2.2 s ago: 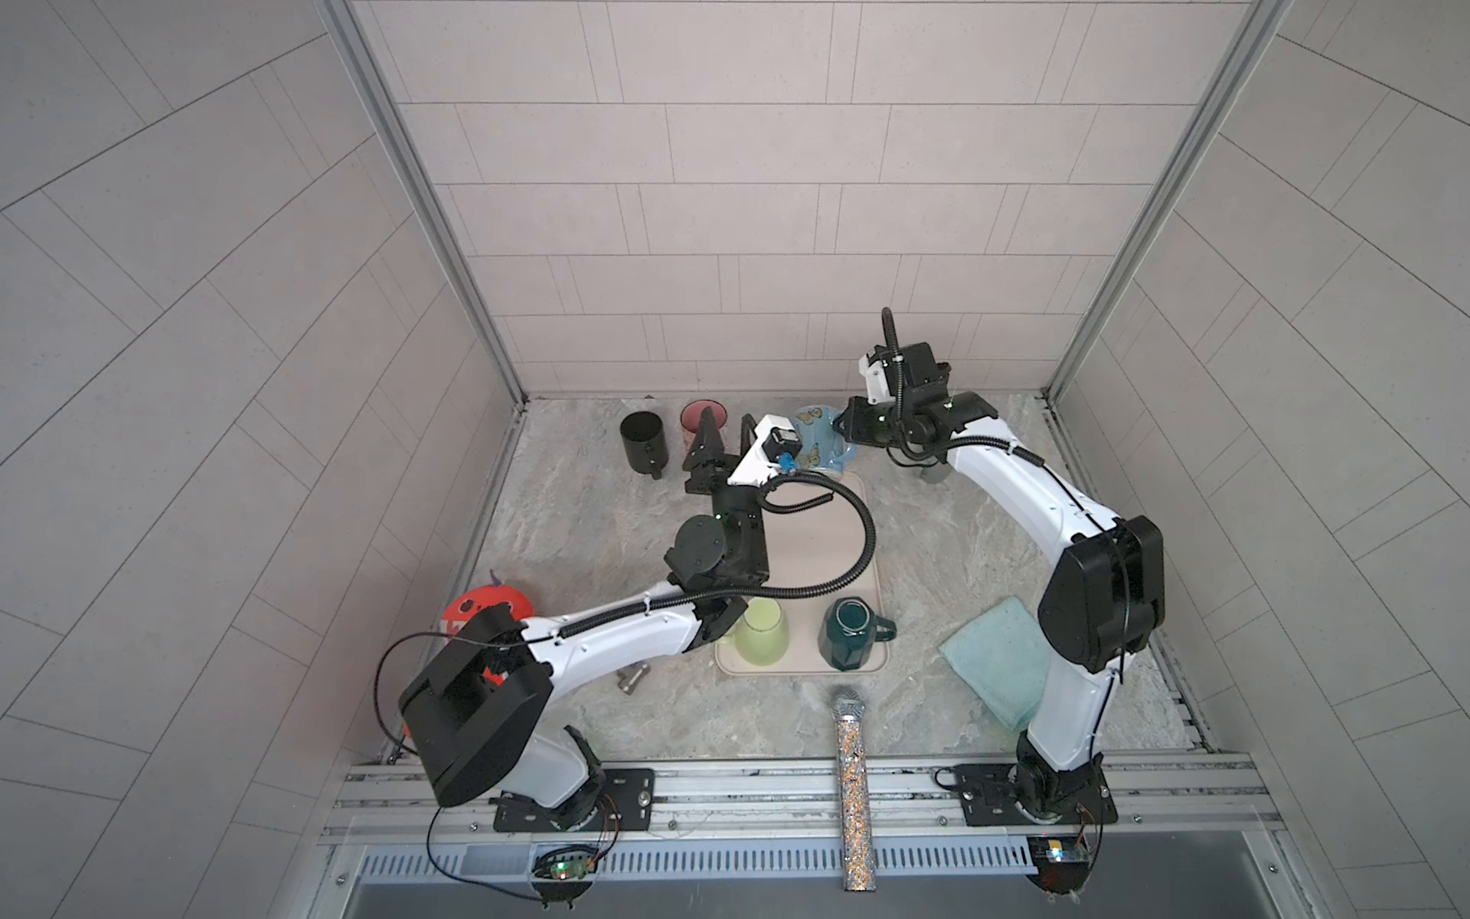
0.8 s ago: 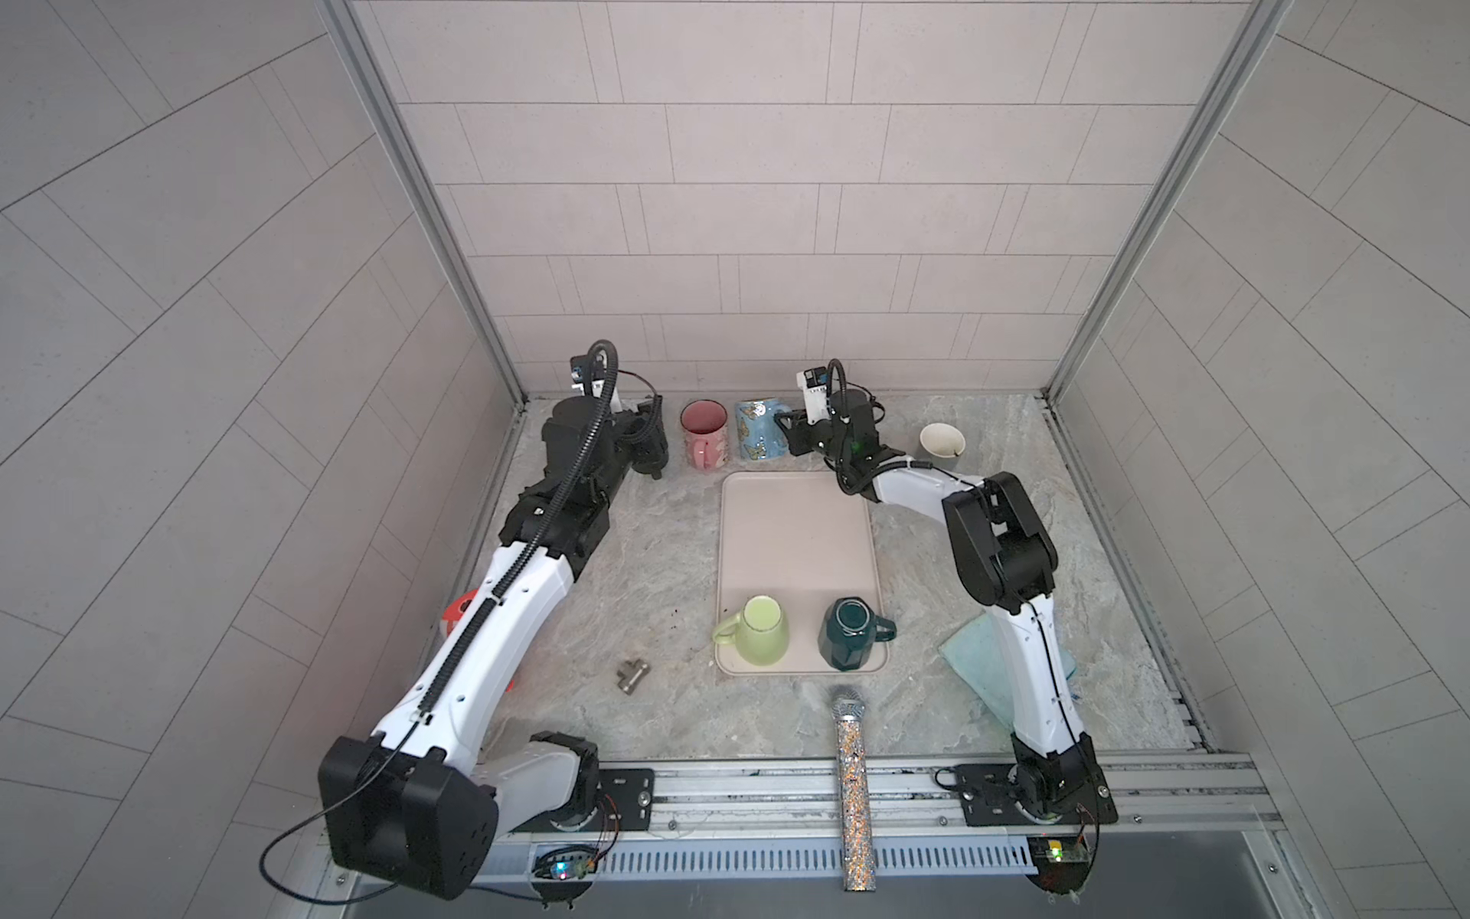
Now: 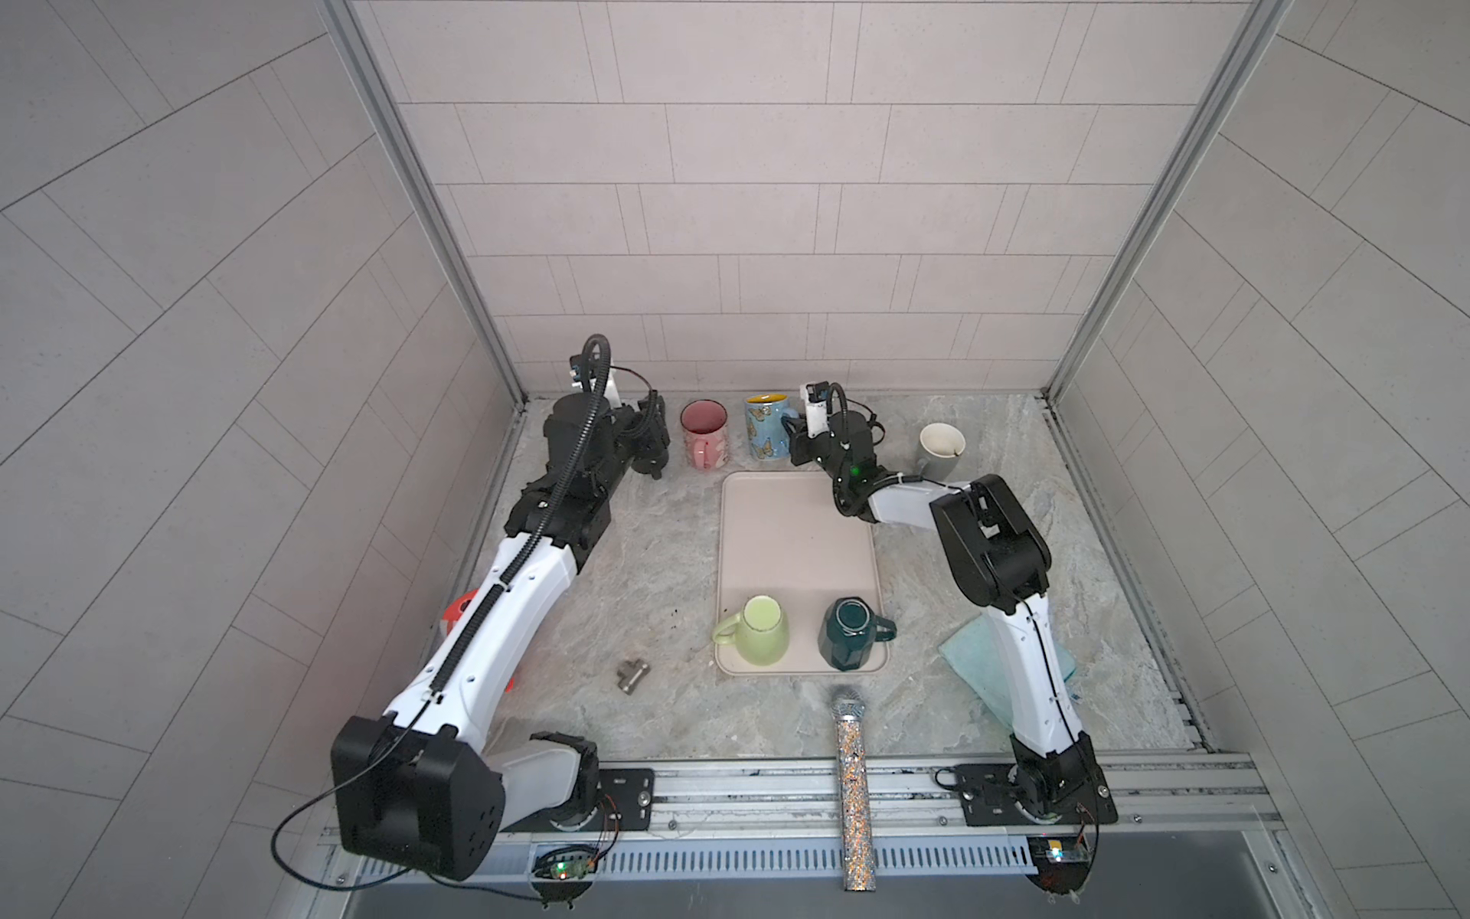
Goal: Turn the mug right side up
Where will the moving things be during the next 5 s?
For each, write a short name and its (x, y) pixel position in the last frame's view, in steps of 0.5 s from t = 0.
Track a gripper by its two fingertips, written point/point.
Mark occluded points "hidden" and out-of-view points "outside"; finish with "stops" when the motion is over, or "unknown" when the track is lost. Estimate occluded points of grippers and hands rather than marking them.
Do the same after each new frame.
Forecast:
left gripper: (629, 402)/(655, 391) (631, 406)/(658, 394) (632, 408)/(658, 397) (632, 409)/(657, 399) (632, 410)/(657, 401) (632, 413)/(657, 404) (633, 414)/(657, 406) (630, 438)/(656, 442) (634, 515)/(660, 508) (648, 591)/(657, 541) (661, 617)/(654, 564)
right gripper: (783, 423)/(788, 416) (783, 427)/(790, 420) (787, 426)/(794, 422) (788, 429)/(795, 424) (788, 437)/(799, 431) (786, 443)/(809, 436) (793, 442)/(823, 435) (809, 434)/(841, 428) (829, 435)/(856, 431) (840, 453)/(862, 450) (848, 454)/(868, 451)

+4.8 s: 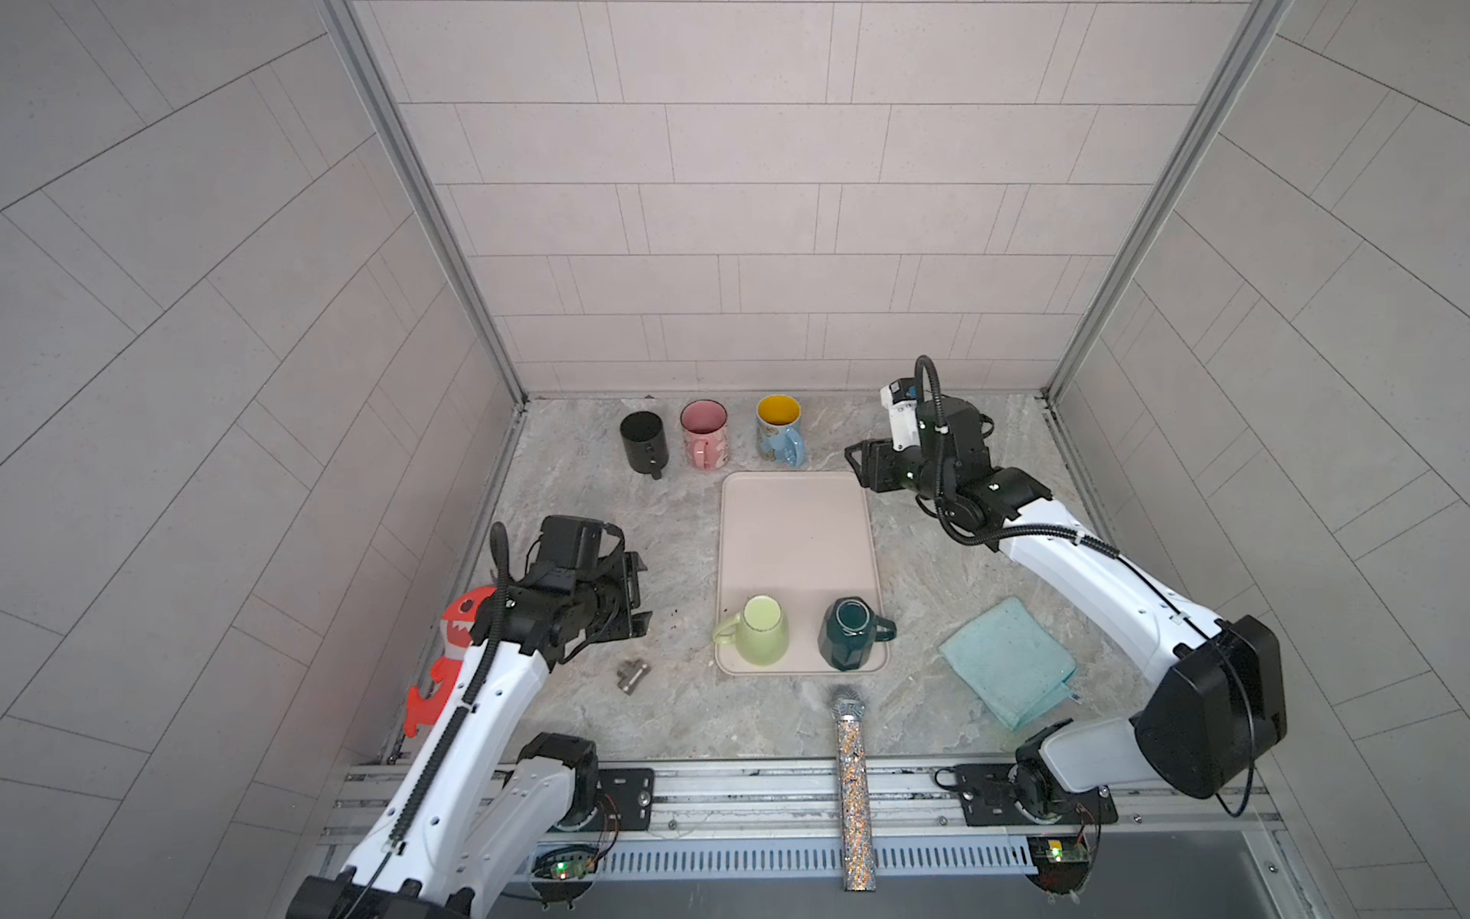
light green mug: (758, 630) (758, 630) (758, 630) (758, 630) (761, 631) (765, 633) (770, 635) (761, 593) (751, 516) (741, 479) (751, 466)
left gripper: (648, 616)/(641, 561) (680, 618)/(673, 570) (698, 625)/(699, 576) (720, 630)/(720, 584) (732, 633)/(732, 597) (739, 630)/(739, 605) (746, 628)/(746, 613) (738, 582)/(740, 573) (739, 498)/(743, 488) (754, 473)/(763, 469) (773, 475)/(782, 472)

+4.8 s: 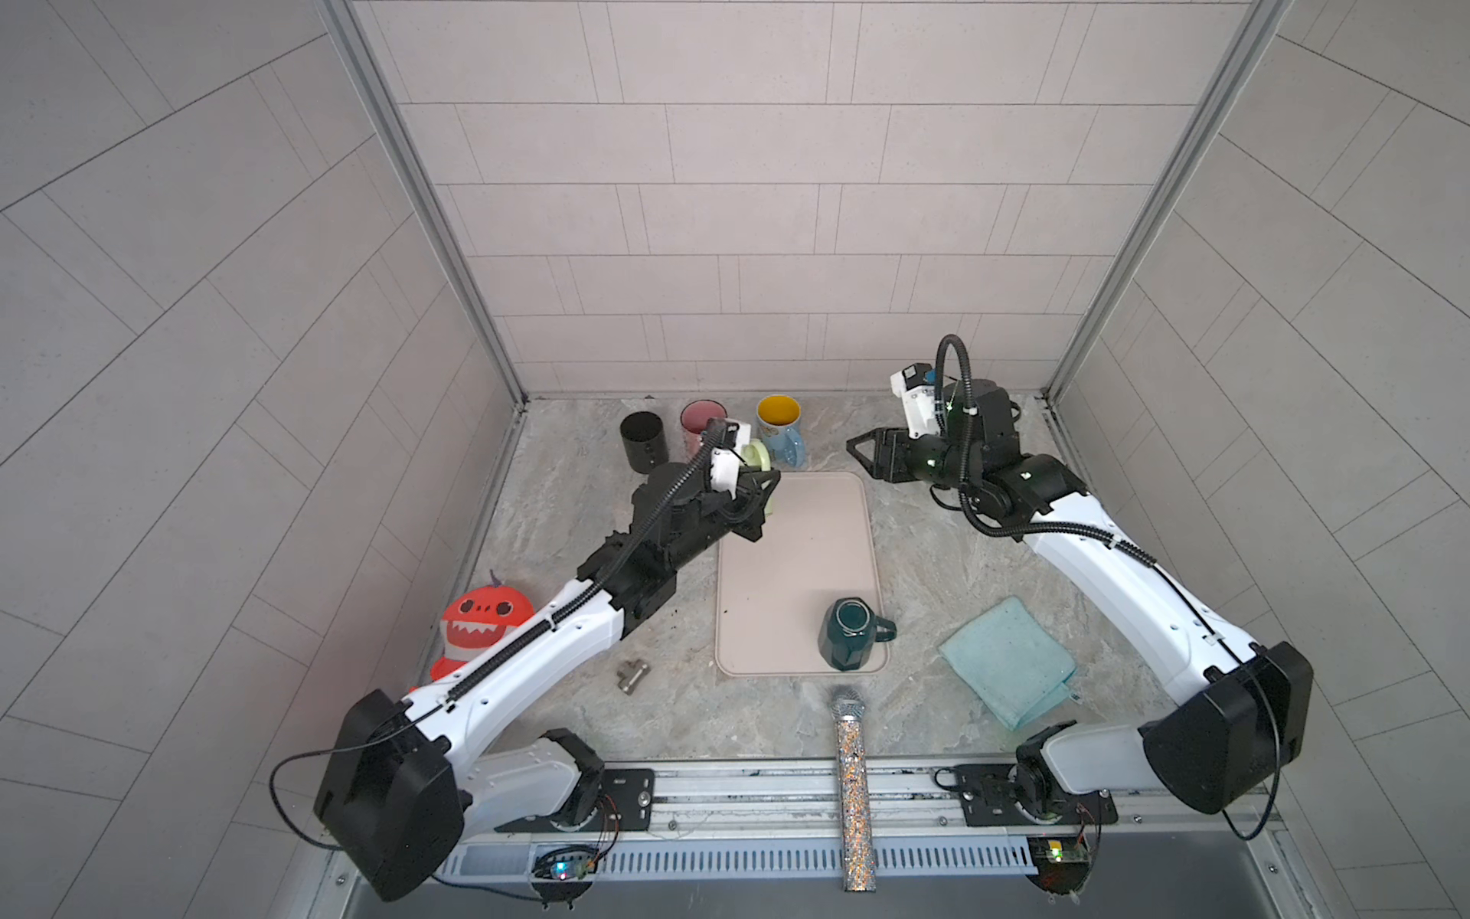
light green mug: (749, 469) (755, 462) (762, 457) (768, 456) (772, 459) (770, 462) (769, 464) (785, 475) (823, 473) (845, 448) (848, 423)
left gripper: (769, 478)/(779, 473) (778, 472)/(788, 471) (786, 465)/(795, 468) (789, 462)/(798, 465) (792, 464)/(802, 466) (792, 466)/(802, 468) (789, 465)/(806, 471) (754, 469)/(810, 490) (716, 475)/(801, 499) (698, 466)/(779, 482) (680, 448)/(749, 459)
right gripper: (845, 446)/(866, 441) (827, 453)/(846, 444) (813, 462)/(828, 447) (810, 471)/(823, 450) (804, 466)/(815, 448) (801, 465)/(811, 452) (799, 464)/(807, 456) (804, 475)/(810, 468) (828, 473)/(834, 466) (844, 451)/(852, 445) (843, 430)/(852, 427)

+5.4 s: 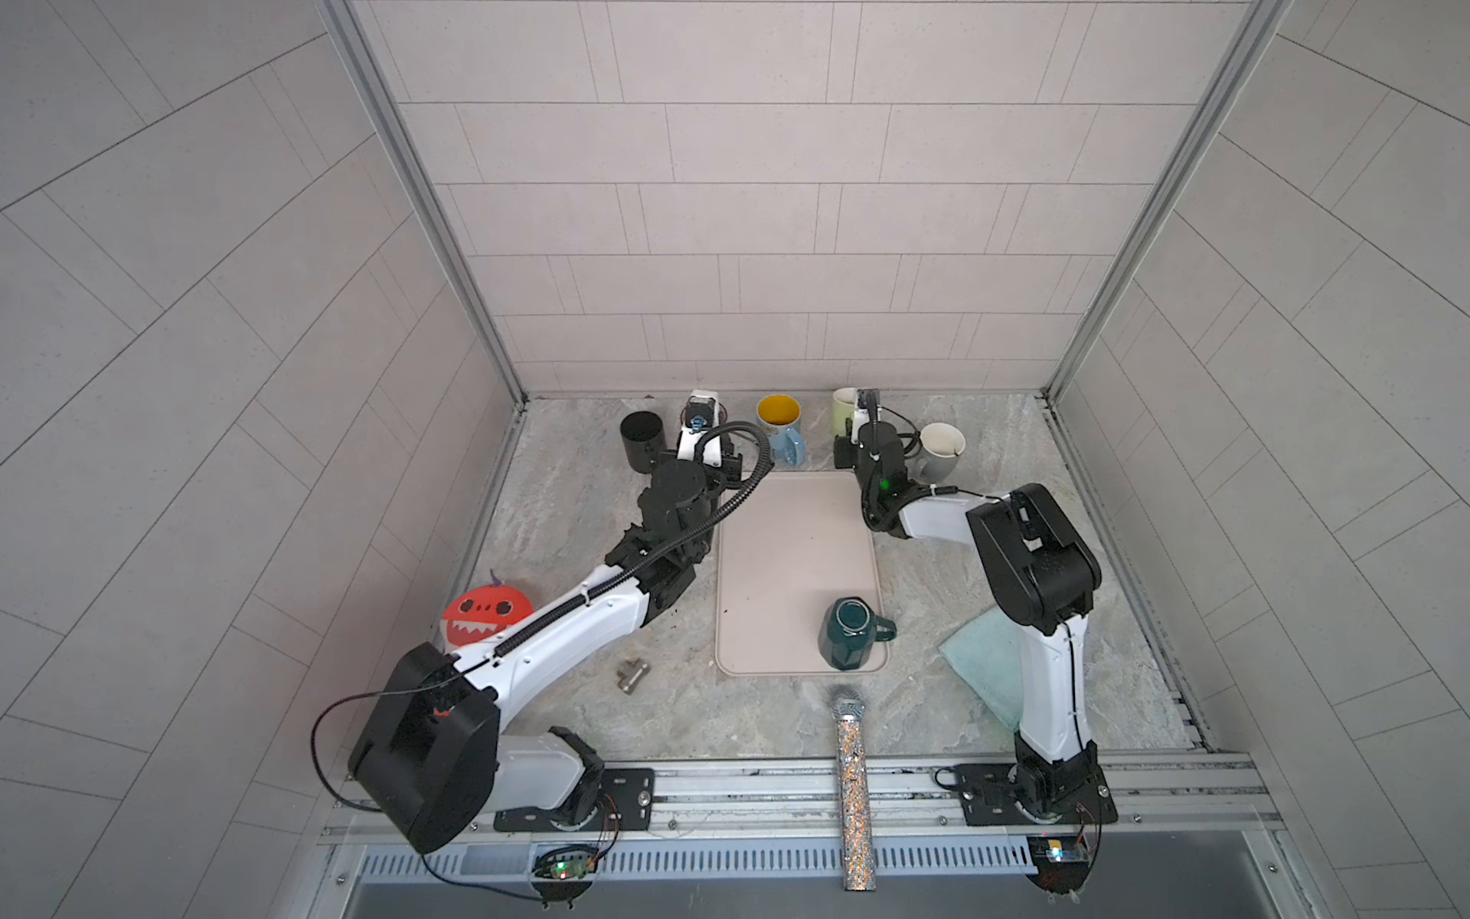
left gripper: (668, 446)/(740, 453) (666, 446)/(737, 450) (666, 446)/(737, 450) (665, 448)/(735, 453) (661, 452)/(731, 458) (655, 456)/(726, 463) (648, 457)/(720, 464) (639, 451)/(713, 458) (635, 427)/(708, 430) (639, 423)/(699, 419) (643, 419)/(690, 408)
right gripper: (848, 430)/(857, 427) (850, 433)/(859, 431) (850, 436)/(859, 433) (846, 438)/(863, 436) (839, 444)/(870, 441) (833, 449)/(876, 447) (833, 447)/(880, 447) (838, 439)/(885, 439) (848, 430)/(889, 434) (861, 515)/(901, 534) (873, 600)/(913, 634)

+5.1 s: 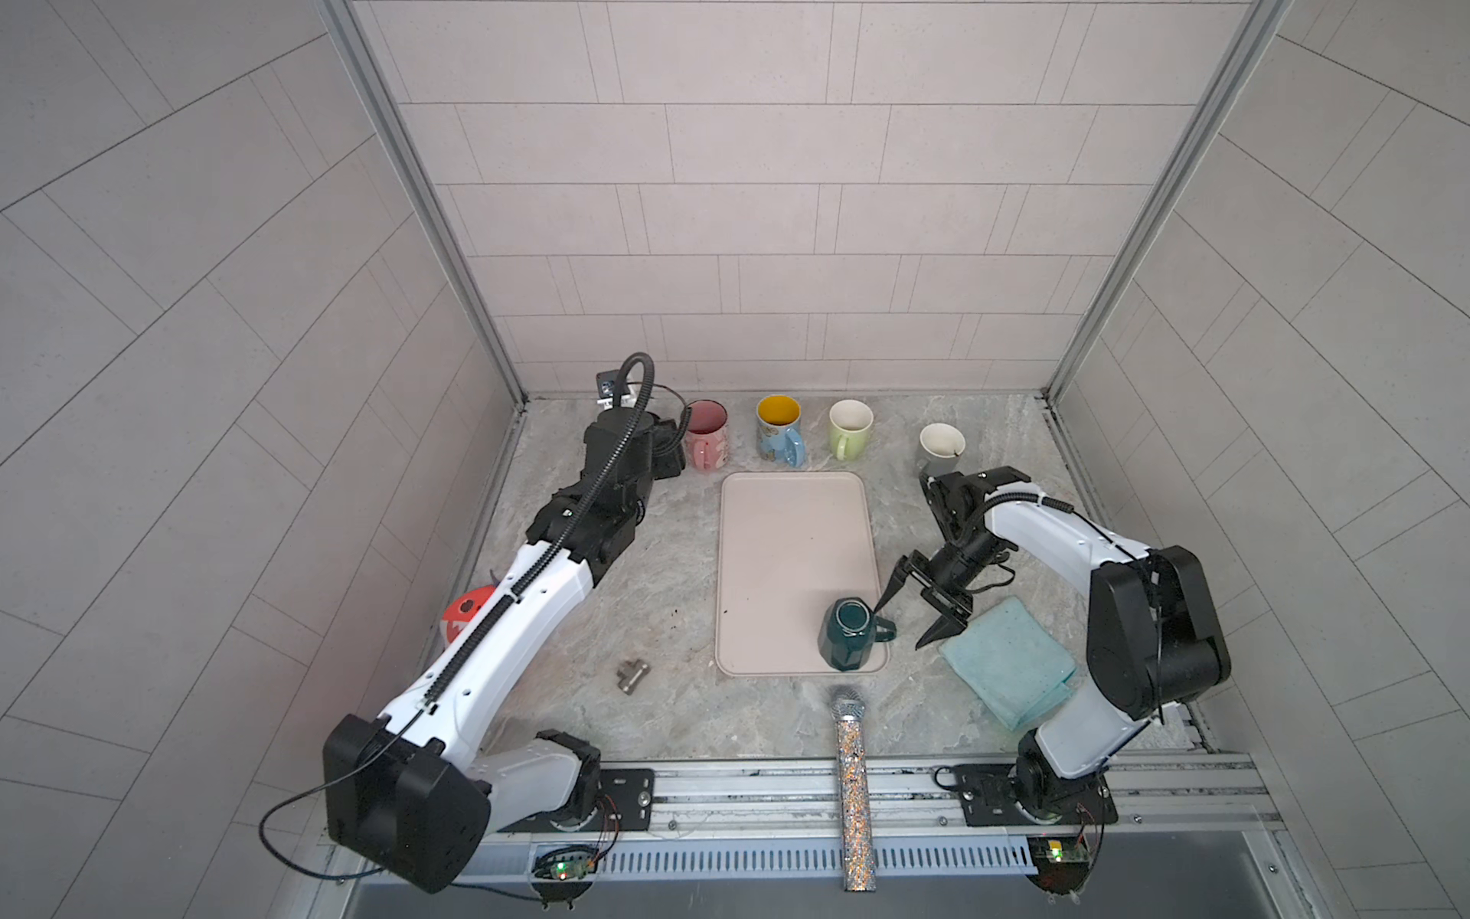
left gripper: (643, 418)/(689, 407) (637, 415)/(680, 404) (629, 413)/(670, 404) (621, 418)/(662, 409) stops
right gripper: (875, 611)/(914, 648) (873, 617)/(911, 654) (867, 611)/(900, 650) (857, 607)/(880, 651) (851, 606)/(869, 647) (848, 594)/(862, 628) (846, 590)/(862, 623) (844, 595)/(861, 625) (847, 599)/(857, 618) (850, 604)/(857, 614) (843, 586)/(850, 595)

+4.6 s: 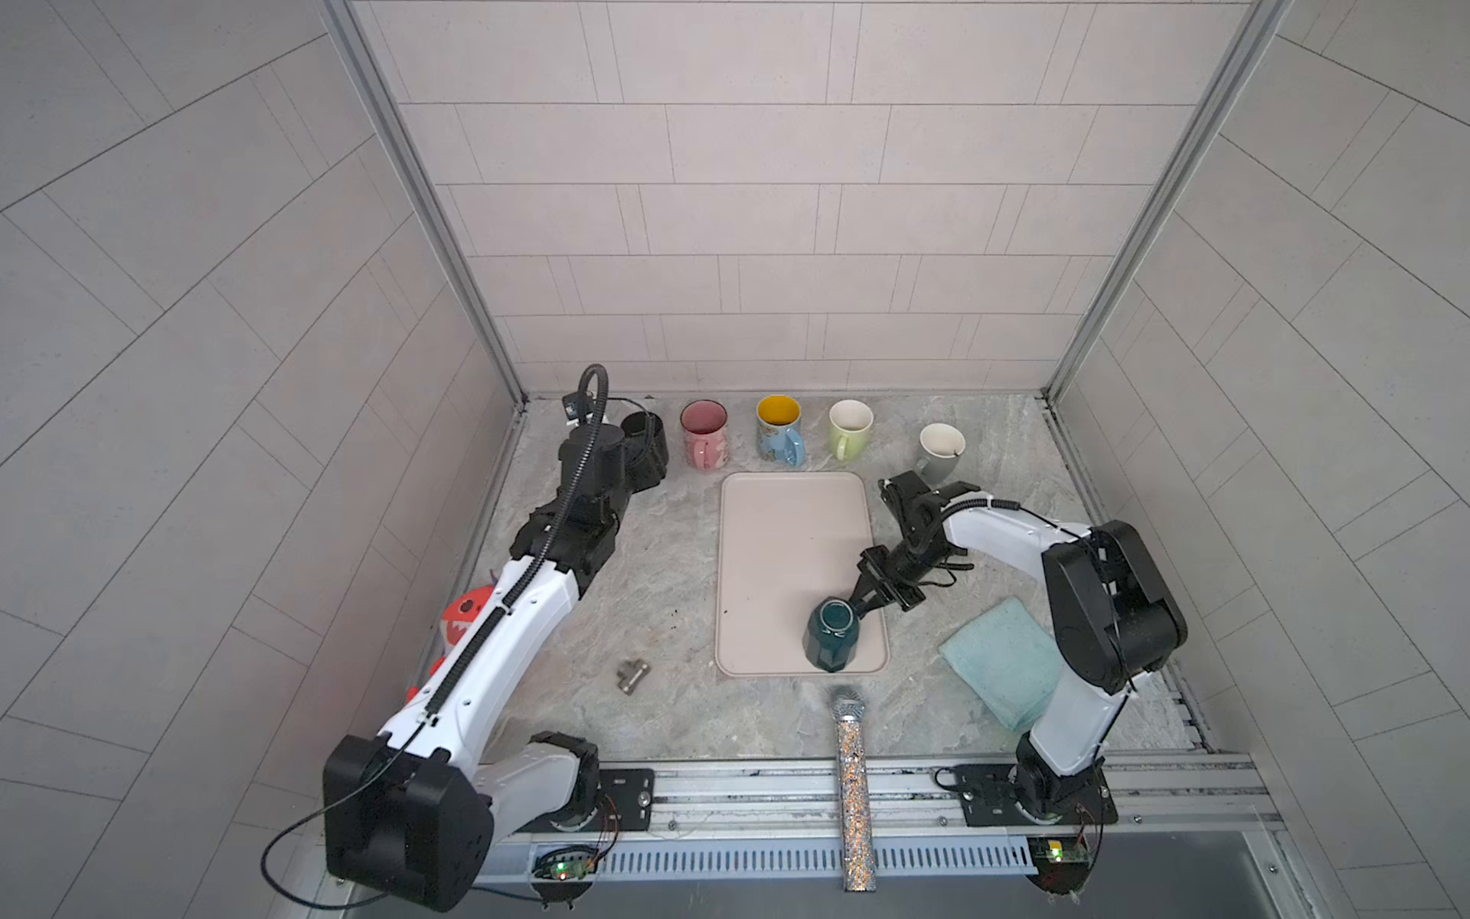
dark teal mug: (834, 632) (830, 609) (822, 586) (831, 567) (826, 554) (811, 536) (798, 524) (789, 516) (779, 509) stops
left gripper: (618, 423)/(657, 414) (618, 423)/(657, 414) (618, 423)/(657, 414) (627, 415)/(655, 403) (651, 425)/(662, 391) (695, 447)/(702, 419) (725, 464)/(729, 439) (742, 474)/(743, 446) (759, 484)/(756, 455) (767, 488)/(766, 465) (769, 489)/(769, 471)
right gripper: (850, 604)/(857, 613) (840, 579)/(847, 589) (827, 556)/(836, 565) (815, 531)/(825, 540) (802, 521)/(811, 528) (784, 524)/(793, 531) (770, 523)/(779, 530) (759, 518)/(769, 525) (750, 513)/(759, 520) stops

